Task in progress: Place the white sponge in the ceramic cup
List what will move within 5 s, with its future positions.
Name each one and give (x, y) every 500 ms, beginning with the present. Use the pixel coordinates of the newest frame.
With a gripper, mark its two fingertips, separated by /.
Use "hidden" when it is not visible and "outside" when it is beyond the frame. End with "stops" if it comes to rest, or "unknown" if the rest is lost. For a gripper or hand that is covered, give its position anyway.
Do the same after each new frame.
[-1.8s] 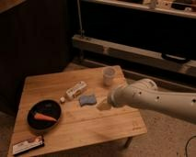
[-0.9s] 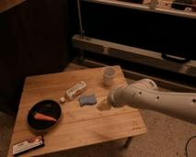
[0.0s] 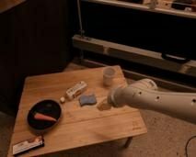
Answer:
robot's right gripper: (97, 105)/(108, 89) (97, 104)/(107, 87) (107, 86)/(113, 65) (126, 74)/(133, 49) (113, 82)/(112, 59) (97, 95)/(94, 77) (89, 101)/(86, 84) (91, 104)/(87, 88) (88, 105)/(84, 89) (85, 106)/(81, 90) (82, 106)/(78, 91)

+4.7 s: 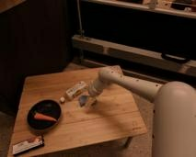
blue sponge: (88, 100) (88, 100) (88, 100) (88, 102) (89, 89) (97, 69) (105, 59) (107, 65) (106, 66) (107, 70) (109, 70)
robot's right gripper: (84, 105)/(80, 90) (82, 106)/(78, 92) (83, 107)/(80, 96) (81, 98)/(80, 97) (84, 81)/(84, 80) (96, 59)/(96, 57) (102, 55)/(102, 54) (103, 59)/(103, 58) (101, 60)/(102, 59) (103, 66)/(104, 64) (104, 70)/(109, 58)

